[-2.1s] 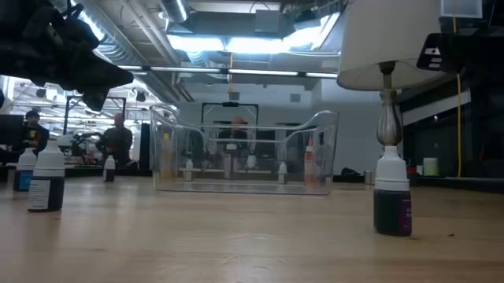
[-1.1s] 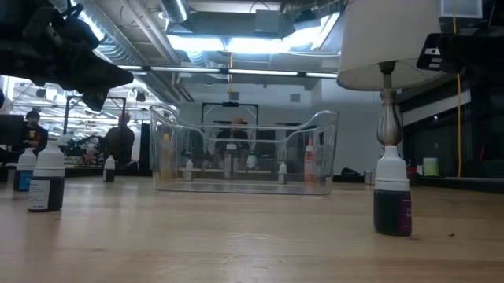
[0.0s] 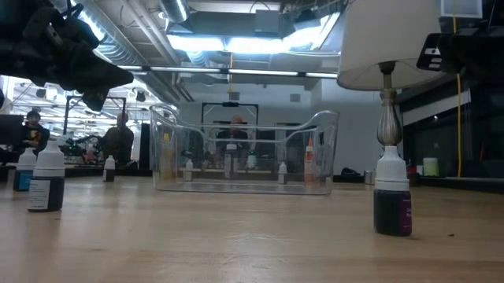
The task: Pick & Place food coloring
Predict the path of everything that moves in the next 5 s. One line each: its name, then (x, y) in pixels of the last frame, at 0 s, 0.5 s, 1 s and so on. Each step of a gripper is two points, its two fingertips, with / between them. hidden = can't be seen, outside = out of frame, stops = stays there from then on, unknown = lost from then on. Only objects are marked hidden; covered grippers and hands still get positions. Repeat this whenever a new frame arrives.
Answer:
robot's left gripper: (132, 81)/(132, 80) (132, 81)/(132, 80) (136, 76)/(136, 75) (139, 46)/(139, 45) (132, 37)/(132, 36) (106, 74)/(109, 72) (92, 122)/(106, 118) (104, 153)/(118, 152) (105, 169)/(117, 170) (108, 170)/(115, 170) (109, 170)/(113, 170)
robot's right gripper: (449, 44)/(440, 44) (404, 17)/(401, 20) (402, 17)/(399, 21) (400, 13)/(398, 18) (382, 21)/(382, 24) (350, 30)/(350, 32) (335, 30)/(336, 33) stops

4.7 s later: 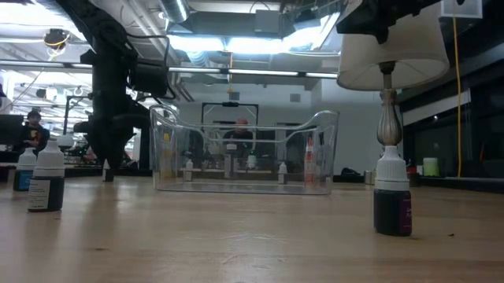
dark brown food coloring bottle: (108, 168) (114, 163) (159, 105) (189, 62) (206, 74) (210, 108) (212, 138) (208, 158) (207, 166) (209, 169) (209, 170)
robot's left gripper: (109, 170)/(114, 170) (117, 164)/(121, 163) (166, 105)/(170, 103) (187, 57)/(189, 53) (211, 76)/(211, 72) (223, 107)/(221, 105) (210, 145)/(208, 143) (211, 157)/(208, 156) (212, 169)/(210, 168) (212, 169)/(209, 169) (211, 154)/(207, 153)
robot's right gripper: (335, 29)/(335, 31) (336, 31)/(336, 34) (336, 31)/(336, 34) (336, 31)/(336, 34) (338, 36)/(338, 39) (340, 42)/(341, 44) (341, 43)/(342, 45) (341, 43)/(341, 45) (340, 46)/(340, 48) stops

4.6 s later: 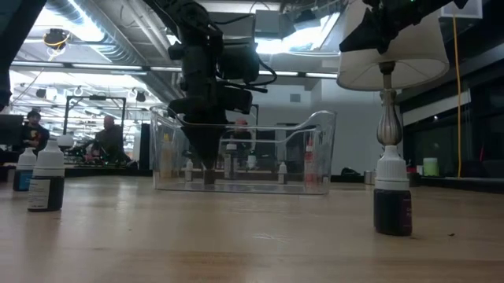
blue food coloring bottle: (25, 171) (25, 171) (25, 171) (25, 171) (25, 171) (25, 171) (26, 171) (26, 171) (23, 170) (49, 116) (117, 9)
robot's left gripper: (212, 169)/(209, 169) (213, 140)/(209, 138) (179, 58)/(179, 53) (123, 4)/outside (57, 55)/(49, 45) (39, 129)/(23, 119) (40, 158)/(19, 157) (36, 171)/(16, 174) (27, 172)/(21, 173) (45, 132)/(41, 130) (118, 14)/(117, 8)

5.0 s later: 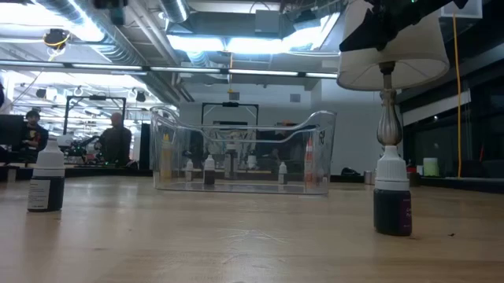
blue food coloring bottle: (117, 9) (176, 11) (236, 62) (241, 122) (239, 137) (237, 153) (235, 165) (234, 166) (232, 171) stops
robot's left gripper: (118, 14)/(117, 8) (180, 16)/(178, 11) (237, 65)/(234, 62) (241, 121)/(238, 119) (237, 145)/(236, 143) (235, 156)/(234, 155) (233, 166)/(233, 167) (233, 166)/(232, 167) (232, 165)/(231, 165) (231, 97)/(231, 95) (196, 20)/(198, 15)

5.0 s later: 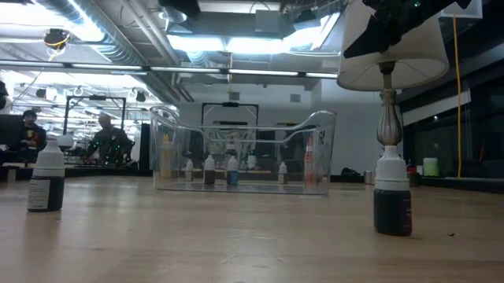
black food coloring bottle: (188, 170) (188, 170) (188, 170) (188, 170) (188, 170) (188, 170) (188, 170) (187, 169) (206, 130) (216, 66) (218, 17)
robot's left gripper: (196, 20)/(198, 15) (180, 20)/(182, 16) (187, 86)/(189, 84) (181, 128)/(185, 125) (186, 157)/(192, 155) (189, 170)/(195, 169) (190, 170)/(193, 169) (190, 170)/(192, 169) (205, 138)/(207, 137) (220, 55)/(220, 52) (216, 13)/(214, 8)

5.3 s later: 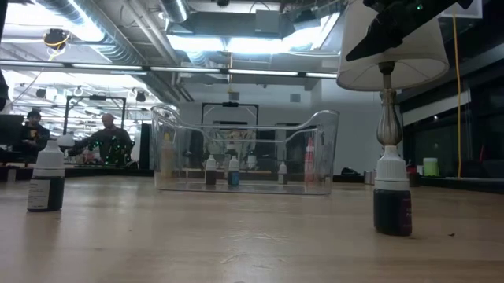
black food coloring bottle: (223, 1) (223, 55) (225, 109) (221, 145) (221, 161) (221, 170) stops
robot's left gripper: outside (224, 54)/(222, 50) (225, 108)/(224, 106) (220, 148)/(219, 148) (226, 158)/(225, 158) (224, 165)/(223, 165) (240, 134)/(239, 133) (250, 59)/(251, 55) (236, 57)/(236, 54) (255, 75)/(256, 72) (271, 112)/(272, 111)

